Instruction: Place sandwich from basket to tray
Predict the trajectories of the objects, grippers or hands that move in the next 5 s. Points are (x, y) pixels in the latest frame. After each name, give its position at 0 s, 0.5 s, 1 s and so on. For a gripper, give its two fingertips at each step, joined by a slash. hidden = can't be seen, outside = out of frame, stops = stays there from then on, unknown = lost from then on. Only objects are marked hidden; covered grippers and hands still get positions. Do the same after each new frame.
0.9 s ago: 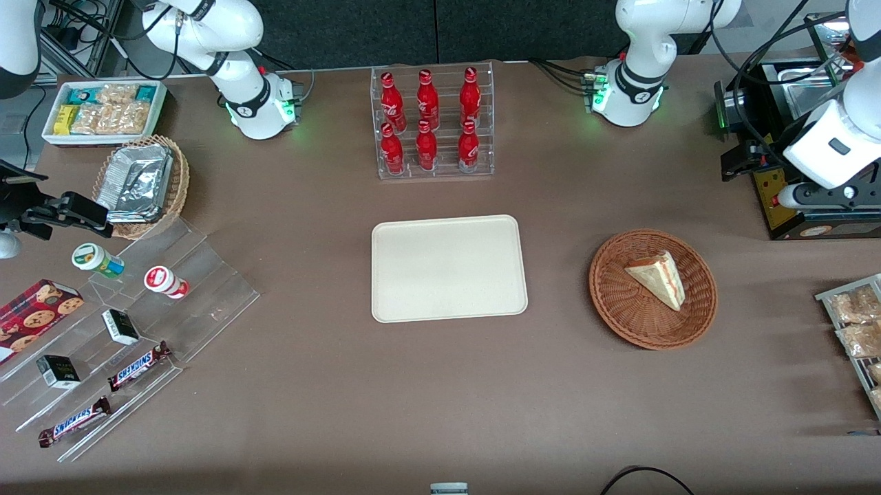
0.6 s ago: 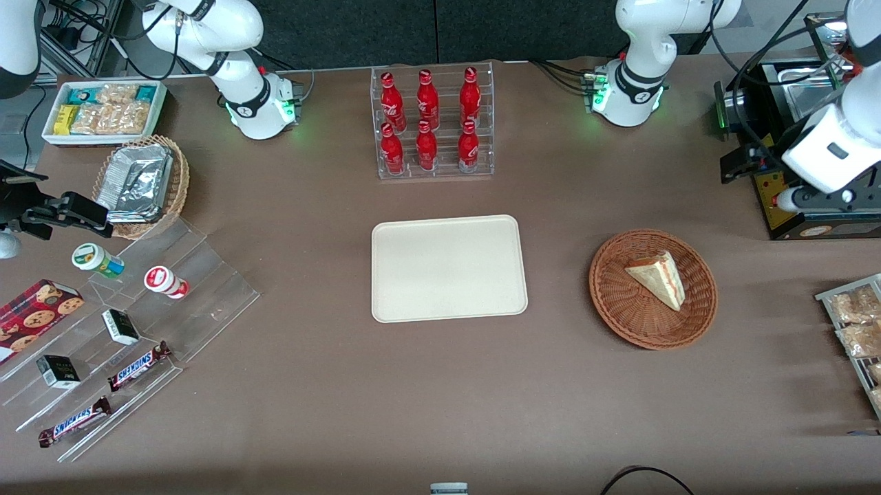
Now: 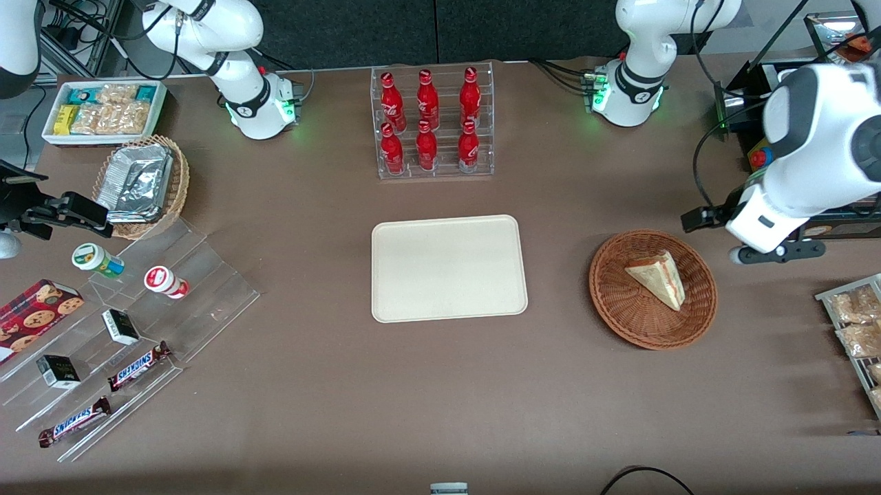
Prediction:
triangular sandwich: (659, 279) (659, 279) (659, 279) (659, 279) (659, 279) (663, 278) (639, 273) (570, 270) (489, 272) (459, 271) (456, 269)
gripper: (688, 227)/(735, 222) (671, 255)/(709, 240) (666, 272)/(694, 249) (656, 281)/(679, 256) (649, 278)/(668, 256) (655, 272)/(662, 264) (649, 263)/(654, 258) (564, 248)/(570, 245) (483, 253)/(489, 251) (456, 254)/(462, 253) (455, 255)/(461, 254)

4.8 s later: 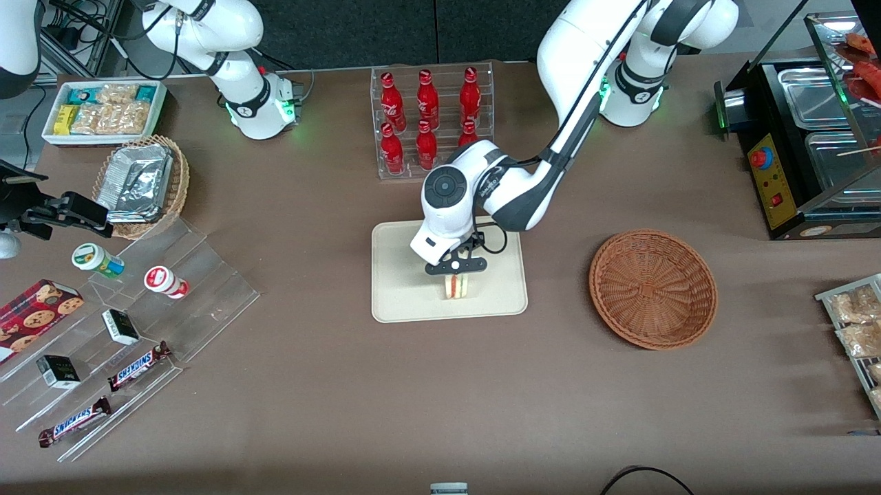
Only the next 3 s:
gripper: (453, 254)/(459, 253) (455, 255)/(461, 254) (444, 253)/(468, 251) (436, 261)/(474, 259) (480, 270)/(522, 269) (560, 285)/(604, 283) (627, 269)/(673, 268)

